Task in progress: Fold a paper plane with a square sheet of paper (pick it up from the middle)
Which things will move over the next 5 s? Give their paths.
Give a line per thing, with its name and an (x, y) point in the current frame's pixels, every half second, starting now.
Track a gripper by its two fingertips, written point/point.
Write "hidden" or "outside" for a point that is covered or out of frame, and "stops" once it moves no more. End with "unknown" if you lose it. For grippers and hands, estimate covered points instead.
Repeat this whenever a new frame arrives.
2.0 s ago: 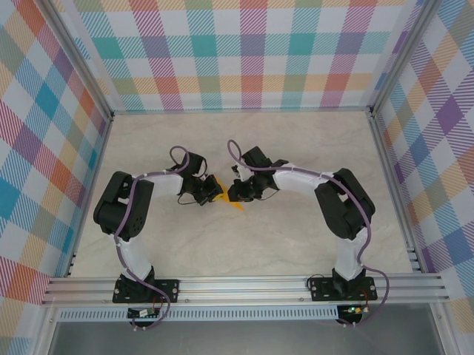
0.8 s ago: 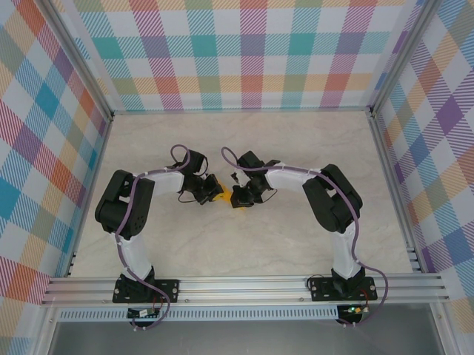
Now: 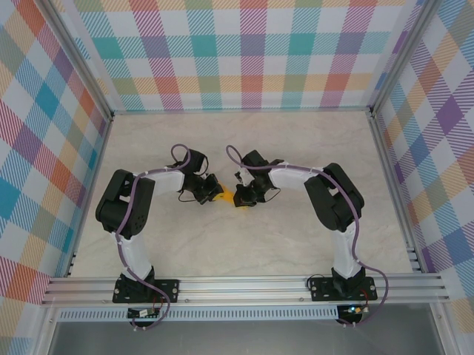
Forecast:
robot's left gripper: (221, 196)/(222, 195) (222, 196)/(222, 195) (222, 196)/(222, 195) (222, 196)/(222, 195) (223, 195)/(225, 194) (227, 196)/(228, 196) (216, 189)/(216, 189) (200, 180)/(200, 179) (195, 174)/(196, 174) (220, 191)/(221, 191) (221, 188)/(221, 188)

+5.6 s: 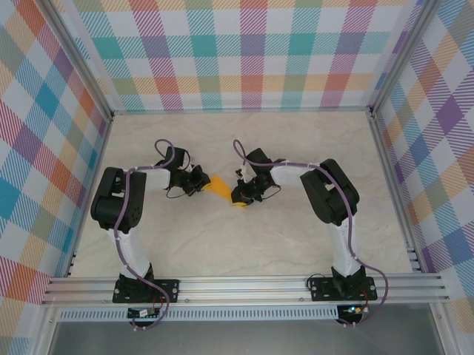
orange folded paper plane: (221, 189) (221, 189) (221, 189) (221, 189) (221, 189) (219, 188) (219, 188) (220, 189) (220, 189) (220, 188) (228, 177)
robot's left gripper: (210, 184)/(210, 183) (210, 184)/(210, 183) (210, 184)/(210, 183) (209, 184)/(210, 184) (209, 184)/(210, 183) (209, 183)/(209, 183) (200, 181)/(211, 175) (210, 183)/(226, 178) (210, 187)/(224, 185) (212, 190)/(214, 189) (214, 171)/(214, 171)
robot's right gripper: (232, 203)/(232, 204) (218, 186)/(218, 186) (221, 195)/(221, 195) (227, 199)/(227, 199) (236, 206)/(236, 206) (245, 210)/(245, 210) (257, 179)/(272, 179) (272, 181)/(295, 183) stops

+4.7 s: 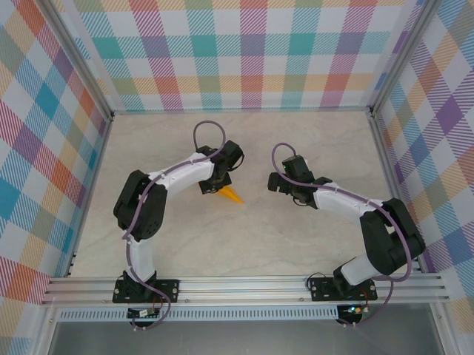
orange folded paper plane: (221, 188) (233, 170) (242, 180) (247, 193) stops
robot's left gripper: (212, 186)/(213, 186) (221, 164)/(221, 163) (240, 177)/(240, 177) (240, 189)/(240, 189) (237, 191)/(237, 191) (236, 192)/(236, 192) (236, 192)/(236, 192) (235, 191)/(235, 191) (222, 185)/(227, 182) (197, 191)/(208, 182) (191, 195)/(204, 185)
robot's right gripper: (275, 181)/(299, 185) (274, 180)/(298, 185) (269, 172)/(290, 177) (254, 189)/(266, 193) (242, 197)/(251, 199) (240, 201)/(250, 202) (236, 203)/(250, 204) (242, 203)/(251, 203) (244, 202)/(250, 202) stops

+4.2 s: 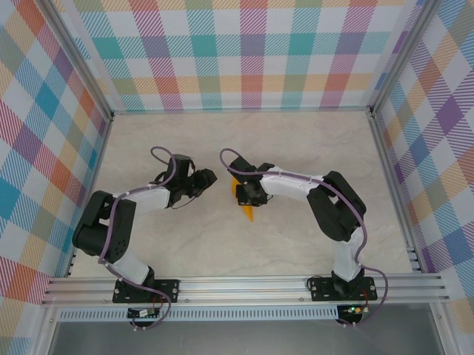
orange folded paper plane: (244, 194) (244, 194) (245, 194) (245, 193) (242, 187) (239, 172) (238, 168) stops
robot's left gripper: (209, 185)/(216, 179) (192, 193)/(205, 184) (190, 195)/(204, 185) (190, 196)/(204, 186) (184, 199)/(204, 186) (177, 198)/(198, 184) (176, 199)/(196, 186) (176, 200)/(196, 186) (163, 187)/(186, 175) (131, 175)/(158, 164) (131, 185)/(156, 177)
robot's right gripper: (245, 202)/(248, 202) (247, 202)/(249, 202) (246, 202)/(250, 202) (245, 200)/(249, 200) (245, 199)/(248, 199) (242, 178)/(243, 178) (240, 174)/(243, 174) (238, 175)/(244, 175) (241, 144)/(265, 145) (309, 156)/(338, 161) (319, 172)/(346, 175)

